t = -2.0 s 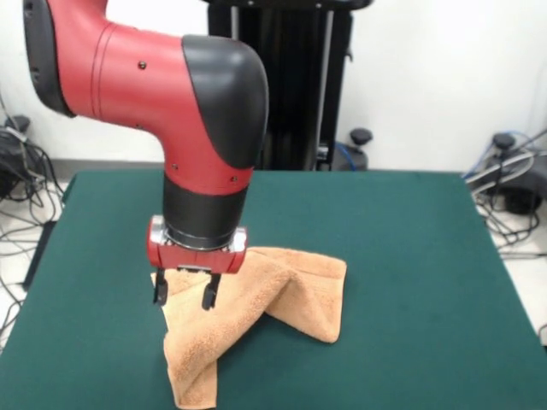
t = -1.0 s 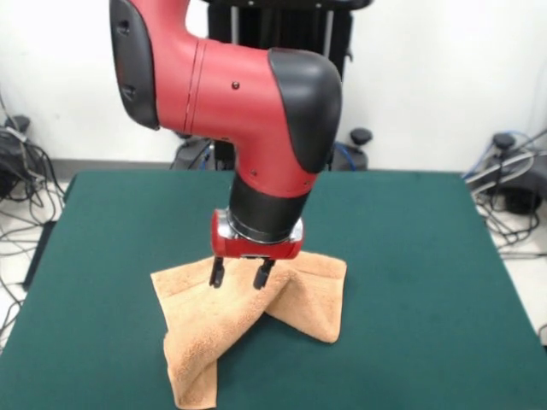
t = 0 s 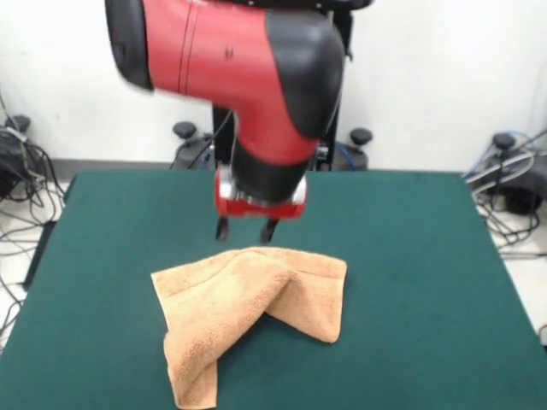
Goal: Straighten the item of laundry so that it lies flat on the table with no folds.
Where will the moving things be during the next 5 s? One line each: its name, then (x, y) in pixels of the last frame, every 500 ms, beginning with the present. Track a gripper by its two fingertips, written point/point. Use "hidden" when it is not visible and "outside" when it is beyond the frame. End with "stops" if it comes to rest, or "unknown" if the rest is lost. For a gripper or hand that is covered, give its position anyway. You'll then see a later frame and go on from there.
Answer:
gripper: (265, 217)/(234, 216) (296, 148)/(264, 146) (326, 165)/(298, 164) (308, 224)/(283, 225) (284, 228)/(261, 229) (279, 229)/(256, 230) (272, 221)/(250, 222) (272, 217)/(251, 217) (260, 235)/(236, 232) (271, 247)/(246, 243) (286, 244)/(261, 239)

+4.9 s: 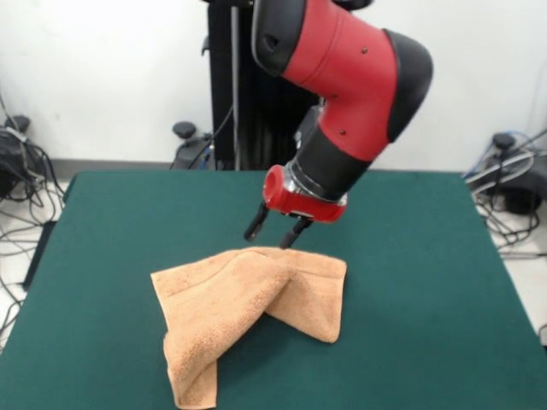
gripper: (280, 245)/(256, 240) (295, 248)/(271, 243) (303, 250)/(280, 244) (312, 252)/(290, 246) (324, 261)/(300, 255) (338, 291)/(310, 286) (379, 292)/(351, 289) (410, 283)/(384, 282) (383, 280)/(358, 278) (364, 281)/(339, 278) (352, 281)/(327, 277)

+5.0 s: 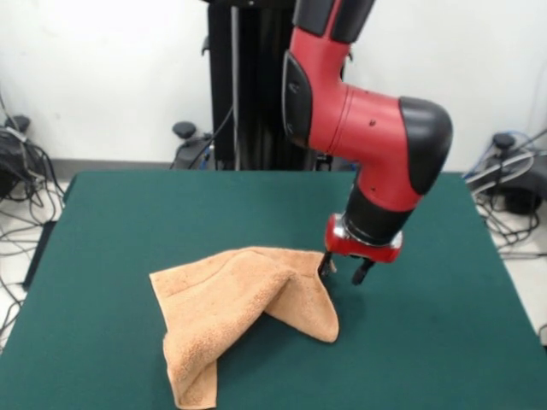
gripper: (352, 281)/(327, 277) (365, 274)/(339, 270) (364, 271)/(338, 266) (350, 271)/(324, 265) (341, 272)/(315, 266) (327, 274)/(302, 268) (331, 272)/(307, 267) (343, 267)/(320, 263) (333, 267)/(310, 262) (316, 260)/(296, 256) (310, 258)/(290, 253)

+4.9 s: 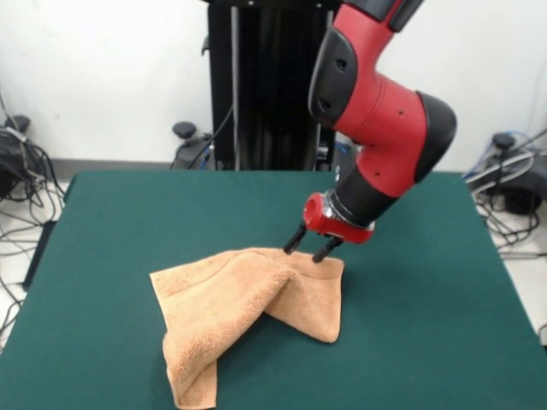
gripper: (312, 258)/(291, 253) (306, 256)/(286, 251) (324, 251)/(302, 245) (362, 268)/(336, 263) (380, 275)/(355, 271) (371, 277)/(350, 275) (355, 281)/(334, 278) (342, 280)/(321, 276) (342, 280)/(321, 276) (338, 278)/(317, 273) (350, 277)/(326, 271)

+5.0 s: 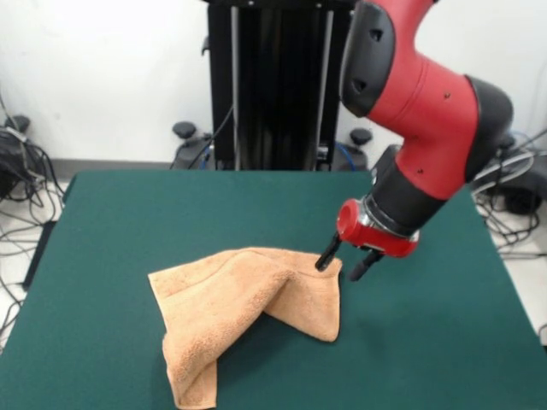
gripper: (350, 277)/(326, 271) (346, 277)/(323, 271) (338, 276)/(315, 270) (321, 272)/(300, 267) (311, 268)/(291, 263) (335, 263)/(314, 258) (365, 253)/(343, 247) (353, 253)/(332, 248) (339, 253)/(319, 248) (328, 262)/(309, 257) (330, 273)/(311, 267)

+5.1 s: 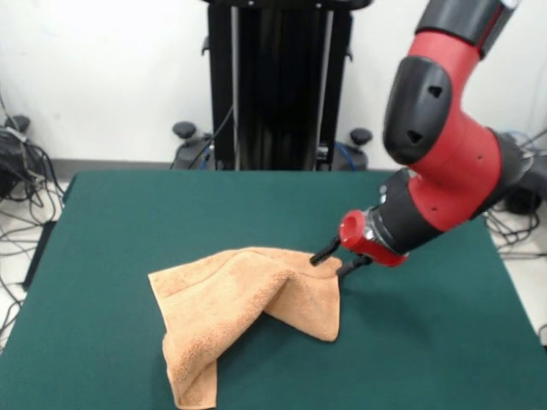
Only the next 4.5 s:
gripper: (334, 272)/(315, 266) (351, 274)/(333, 265) (347, 280)/(329, 272) (339, 282)/(322, 274) (338, 282)/(320, 275) (328, 288)/(310, 280) (327, 292)/(309, 284) (322, 293)/(322, 293) (326, 294)/(326, 294) (337, 274)/(337, 274)

